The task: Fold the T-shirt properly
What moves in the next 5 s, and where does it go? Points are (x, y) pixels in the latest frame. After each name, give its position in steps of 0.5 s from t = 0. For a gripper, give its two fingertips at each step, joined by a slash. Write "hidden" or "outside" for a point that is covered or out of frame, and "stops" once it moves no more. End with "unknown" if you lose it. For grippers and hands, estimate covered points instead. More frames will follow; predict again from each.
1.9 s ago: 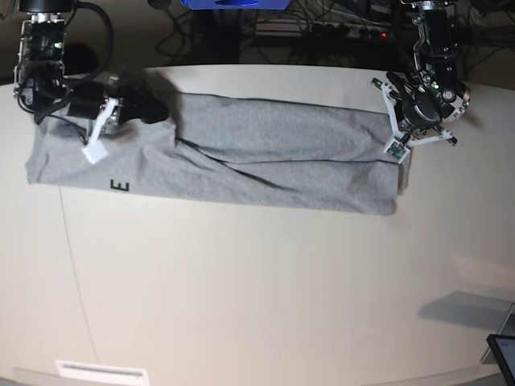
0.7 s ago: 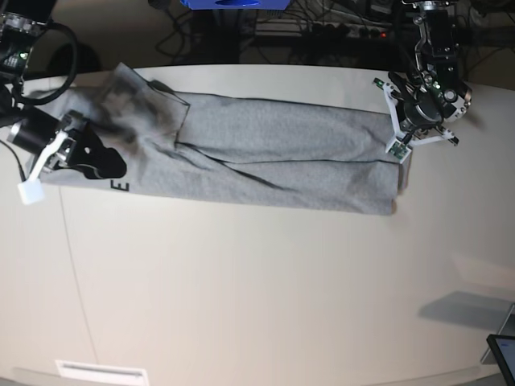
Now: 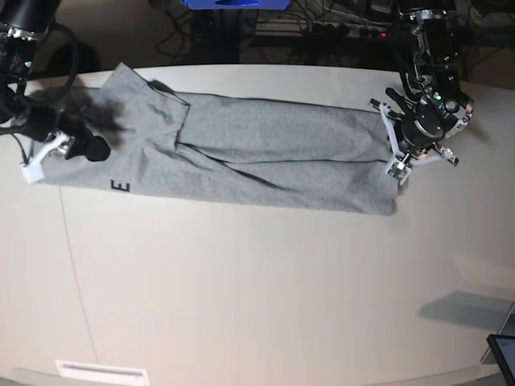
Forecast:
grey T-shirt: (214, 148) (214, 150) (214, 150) (211, 155) (204, 173) (208, 174) (213, 175) (237, 169) stops
robot's left gripper: (395, 144)/(395, 143) (393, 141)/(393, 141) (388, 150)/(387, 150) (381, 159)/(373, 153) (379, 183)/(366, 175) (378, 187)/(364, 180) (378, 172)/(364, 164) (420, 157)/(406, 149) (425, 171)/(410, 163) (428, 174)/(413, 166) (428, 174)/(413, 166)
robot's right gripper: (104, 158)/(93, 149) (103, 159)/(93, 150) (104, 174)/(91, 168) (103, 169)/(92, 160) (99, 198)/(87, 187) (124, 222)/(109, 215) (111, 222)/(95, 215) (121, 242)/(102, 242) (103, 212)/(93, 201) (114, 140)/(110, 126) (131, 116)/(125, 100)

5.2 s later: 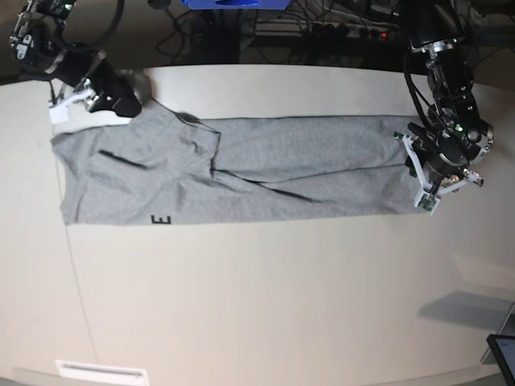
robot's right gripper: (134, 111)/(128, 97) (161, 113)/(154, 99) (154, 108)/(154, 107) (135, 142)/(134, 142) (132, 160)/(131, 160) (152, 175)/(151, 174) (146, 175)/(145, 175) (148, 199)/(134, 190) (150, 170)/(138, 162) (163, 145)/(163, 145) (188, 146)/(188, 146)

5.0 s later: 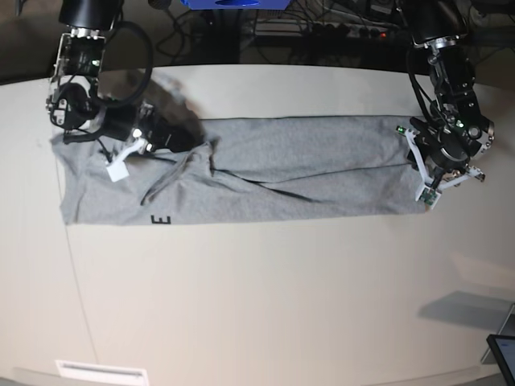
robot's left gripper: (430, 168)/(415, 159) (430, 168)/(415, 159) (433, 168)/(418, 159) (434, 168)/(419, 160) (435, 168)/(421, 160) (434, 168)/(419, 160) (434, 168)/(419, 160) (434, 168)/(420, 160) (435, 168)/(420, 160) (435, 168)/(421, 160) (485, 157)/(469, 152)
robot's right gripper: (188, 146)/(188, 146) (194, 168)/(194, 167) (209, 177)/(209, 177) (182, 176)/(182, 175) (162, 180)/(162, 180) (174, 167)/(174, 167) (186, 165)/(185, 165) (185, 168)/(185, 168) (197, 172)/(197, 172) (197, 175)/(197, 175) (107, 213)/(107, 213)

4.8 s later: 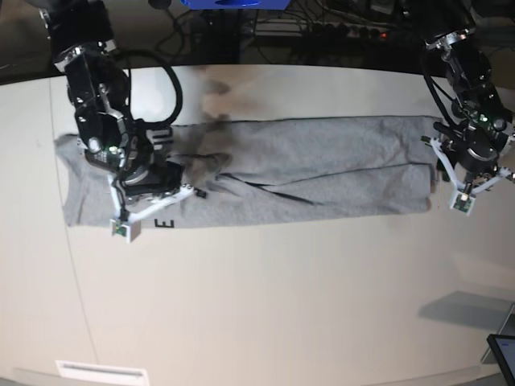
robot's left gripper: (459, 177)/(443, 171) (485, 134)/(470, 130) (492, 123)/(478, 120) (490, 121)/(475, 116) (488, 123)/(474, 118) (491, 136)/(459, 137) (462, 148)/(439, 153) (452, 151)/(430, 158) (430, 162)/(407, 167) (409, 163)/(399, 165) (407, 164)/(405, 164)
robot's right gripper: (175, 198)/(175, 198) (72, 200)/(72, 200) (115, 198)/(115, 198) (163, 173)/(162, 173) (157, 172)/(156, 172) stops

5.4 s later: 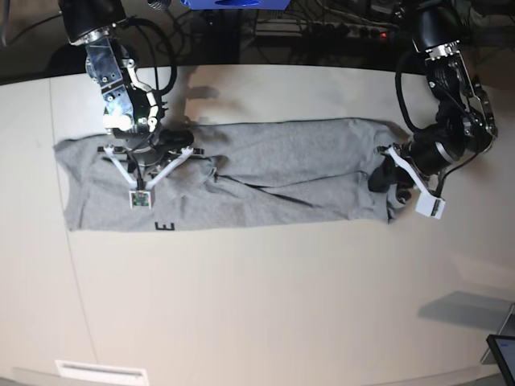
grey T-shirt: (234, 176) (218, 177) (203, 178) (194, 178) (190, 178) (187, 179) (180, 179) stops
robot's left gripper: (372, 182)/(370, 182) (300, 186)/(297, 185) (252, 189)/(250, 188) (227, 188)/(225, 188) (207, 190)/(205, 189) (196, 195)/(194, 194) (175, 189)/(173, 188) (173, 191)/(171, 190) (173, 193)/(170, 192) (176, 225)/(160, 221) (202, 210)/(188, 201)

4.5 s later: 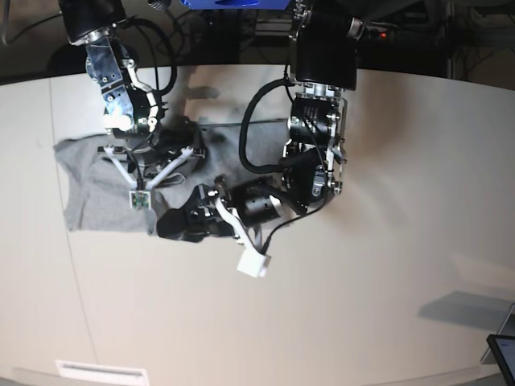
grey T-shirt: (179, 179) (179, 179) (179, 179) (179, 179) (178, 180) (194, 181) (212, 180) (221, 179) stops
robot's left gripper: (176, 225)/(160, 221) (202, 210)/(188, 201) (237, 187)/(235, 186) (265, 189)/(242, 175) (265, 180)/(240, 165) (286, 183)/(262, 167) (317, 184)/(294, 168) (354, 200)/(329, 184) (391, 189)/(368, 172) (396, 177)/(373, 161) (382, 183)/(360, 167)
robot's right gripper: (156, 171)/(156, 171) (156, 171)/(156, 171) (156, 171)/(155, 171) (156, 171)/(155, 171) (156, 172)/(156, 172) (111, 204)/(111, 204) (89, 196)/(78, 182) (92, 168)/(82, 148) (107, 184)/(96, 159) (112, 190)/(107, 164) (133, 195)/(125, 170)

